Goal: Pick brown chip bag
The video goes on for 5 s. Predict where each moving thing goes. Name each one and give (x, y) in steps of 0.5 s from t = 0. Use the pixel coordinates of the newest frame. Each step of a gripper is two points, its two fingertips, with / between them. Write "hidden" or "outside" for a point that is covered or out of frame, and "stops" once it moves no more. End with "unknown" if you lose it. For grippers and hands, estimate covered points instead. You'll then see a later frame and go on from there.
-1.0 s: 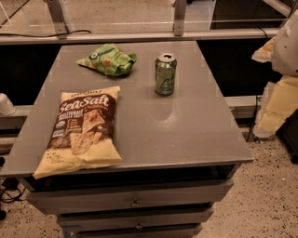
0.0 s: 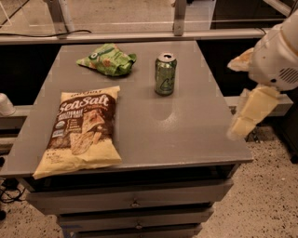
brown chip bag: (82, 132) (82, 132) (82, 132) (82, 132) (82, 132) (81, 132) (80, 132) (70, 136) (66, 135) (64, 132) (61, 127)
robot gripper: (229, 66)/(232, 137) (194, 75)/(191, 146) (156, 82)/(150, 157) (151, 82)/(148, 157) (133, 80)/(139, 158) (112, 88)/(125, 159) (98, 98)/(116, 161) (95, 112)/(106, 155) (95, 117)/(99, 135) (93, 110)/(95, 123) (87, 98)/(87, 109)

